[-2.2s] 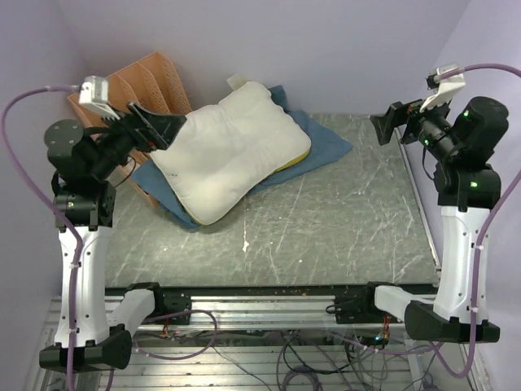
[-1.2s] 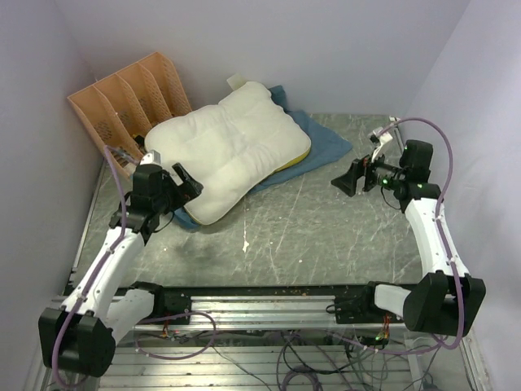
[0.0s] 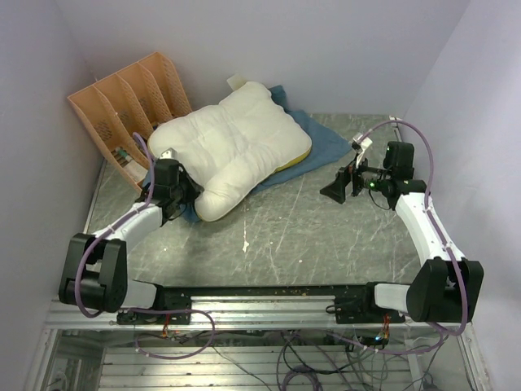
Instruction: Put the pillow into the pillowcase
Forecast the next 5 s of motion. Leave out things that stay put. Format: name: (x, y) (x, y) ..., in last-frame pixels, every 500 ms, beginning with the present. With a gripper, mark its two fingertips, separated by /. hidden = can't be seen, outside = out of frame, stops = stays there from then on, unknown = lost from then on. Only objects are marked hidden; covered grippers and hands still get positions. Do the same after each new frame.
white pillow with yellow edge: (230, 148) (235, 146) (240, 143) (259, 147) (276, 150) (276, 166) (275, 169) stops
blue pillowcase: (246, 158) (250, 157) (254, 155) (266, 157) (280, 157) (280, 162) stops
robot's left gripper: (202, 190)/(202, 190) (207, 183)/(208, 183) (215, 171)/(216, 171) (240, 172)/(241, 172) (281, 183)/(281, 183) (259, 190)/(281, 192) (236, 203)/(259, 205) (228, 213)/(250, 213) (228, 215)/(249, 215) (232, 213)/(252, 213) (209, 228)/(231, 225)
robot's right gripper: (321, 190)/(336, 175) (320, 191)/(335, 176) (314, 199)/(326, 178) (279, 199)/(287, 173) (298, 194)/(309, 169) (309, 193)/(319, 168) (298, 197)/(304, 168) (283, 201)/(285, 170) (280, 200)/(282, 169) (279, 201)/(280, 171) (253, 218)/(254, 189)

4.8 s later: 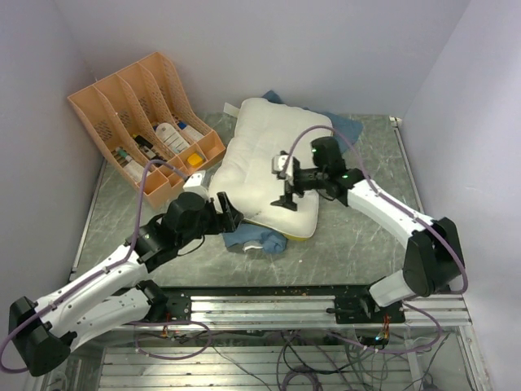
white pillow with yellow edge: (273, 169) (278, 163) (306, 140) (325, 141) (367, 121) (409, 101) (396, 132) (349, 183) (344, 190) stops
blue pillowcase: (279, 163) (279, 163) (279, 163) (280, 162) (284, 158) (287, 154) (275, 156) (251, 159) (232, 161) (222, 163) (208, 158)
robot's left gripper: (219, 215)/(241, 214) (205, 235)/(225, 230) (223, 228)/(245, 224) (238, 226)/(250, 225) (295, 192)/(295, 192) (251, 144)/(251, 144) (191, 169)/(191, 169) (187, 149)/(187, 149) (215, 136)/(215, 136) (196, 121)/(196, 121) (176, 87)/(176, 87)
robot's right gripper: (270, 204)/(271, 174) (256, 203)/(257, 201) (321, 130)/(322, 129) (340, 137)/(341, 136) (358, 100)/(359, 99) (437, 72)/(439, 72) (368, 119)/(369, 118) (302, 174)/(310, 151) (236, 184)/(242, 154) (222, 145)/(222, 144) (237, 101)/(238, 99)

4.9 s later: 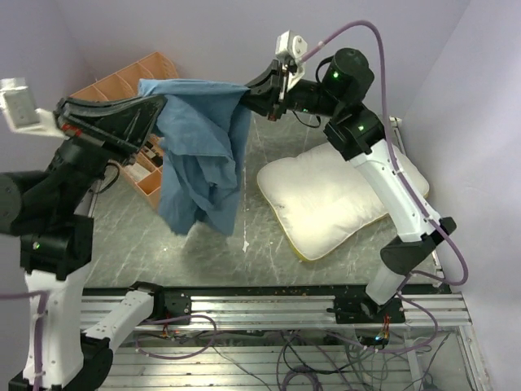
blue pillowcase: (202, 151) (250, 206) (254, 207) (255, 207) (255, 207) (255, 207) (255, 207) (257, 204) (261, 190) (274, 196) (279, 197)
robot's left gripper: (164, 91)/(164, 91) (291, 132)/(291, 132) (297, 133)/(312, 129) (229, 118)/(249, 116) (210, 161)/(229, 160) (216, 204)/(232, 195) (233, 214)/(252, 207) (256, 192)/(256, 192) (287, 146)/(290, 146) (280, 185)/(304, 194) (215, 242)/(241, 241)
robot's right gripper: (229, 95)/(229, 93) (306, 159)/(320, 151) (317, 165)/(330, 144) (313, 172)/(323, 151) (313, 174)/(321, 149) (290, 179)/(299, 151) (292, 170)/(304, 146) (298, 137)/(298, 136) (324, 86)/(330, 82) (337, 133)/(359, 115) (314, 199)/(323, 177)

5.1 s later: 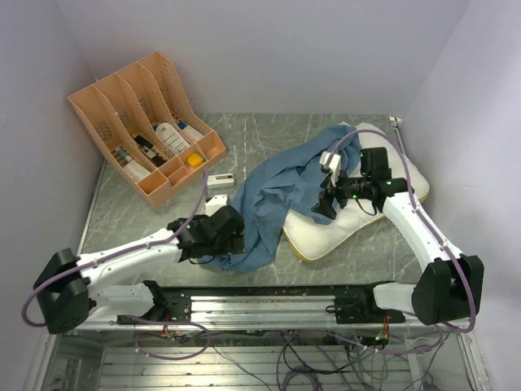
blue pillowcase: (279, 197) (278, 196) (237, 207) (199, 217) (198, 226) stops
robot's left gripper: (214, 246)/(241, 245) (226, 235)/(226, 235) (119, 123)/(119, 123) (114, 171)/(142, 158) (228, 188)/(248, 187) (261, 181)/(281, 176) (260, 177)/(266, 176) (236, 200)/(253, 199) (274, 180)/(294, 189) (273, 175)/(283, 180) (264, 167)/(279, 174)
robot's right gripper: (311, 209)/(320, 186) (315, 199)/(316, 197) (320, 142)/(320, 141) (300, 264)/(286, 240) (299, 187)/(307, 175) (292, 185)/(300, 182) (294, 182)/(295, 182) (290, 210)/(290, 210) (299, 203)/(300, 203) stops

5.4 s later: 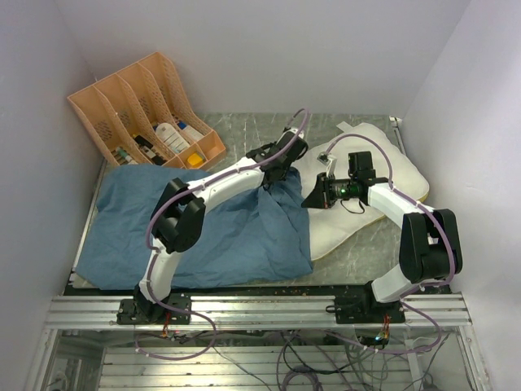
robot's left gripper: (272, 168)/(276, 170) (276, 160)/(276, 160) (280, 147)/(280, 147) (282, 153)/(282, 153) (258, 157)/(277, 161) (262, 164)/(285, 165) (261, 155)/(269, 155) (255, 145)/(255, 145) (252, 145)/(252, 145) (228, 138)/(228, 138) (229, 145)/(229, 145)
robot's right gripper: (302, 205)/(303, 204) (302, 204)/(303, 204) (301, 180)/(310, 166) (282, 171)/(287, 159) (279, 138)/(279, 137) (270, 140)/(270, 139) (270, 141)/(270, 140) (271, 125)/(275, 118) (300, 143)/(314, 124) (317, 205)/(320, 179) (307, 205)/(306, 197)

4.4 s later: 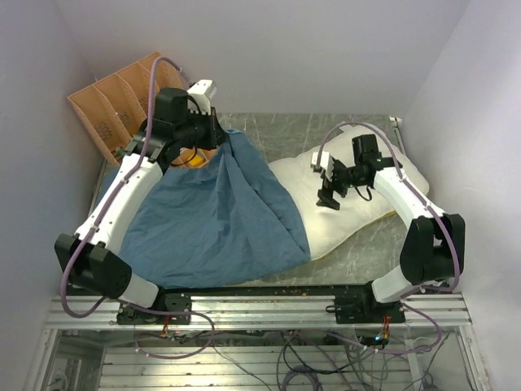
white pillow with yellow edge: (342, 190) (344, 188) (354, 174) (353, 176) (350, 197) (344, 198) (337, 197) (336, 189) stops
blue pillowcase: (196, 219) (195, 220) (194, 221) (193, 223) (191, 226) (189, 226) (187, 225) stops
robot's left gripper: (228, 138)/(228, 138) (229, 145)/(229, 145) (231, 148)/(231, 148) (248, 150)/(248, 150) (269, 156)/(269, 156) (271, 160)/(271, 160) (271, 162)/(271, 162) (274, 161)/(275, 162) (267, 154)/(283, 155) (223, 117)/(248, 117) (233, 220)/(252, 214)
robot's right gripper: (317, 204)/(321, 178) (307, 207)/(305, 196) (330, 171)/(331, 169) (336, 169)/(336, 167) (329, 198)/(329, 196) (311, 199)/(311, 197) (299, 201)/(298, 200) (297, 191)/(297, 190) (296, 196)/(294, 185) (311, 205)/(310, 178) (303, 238)/(293, 208)

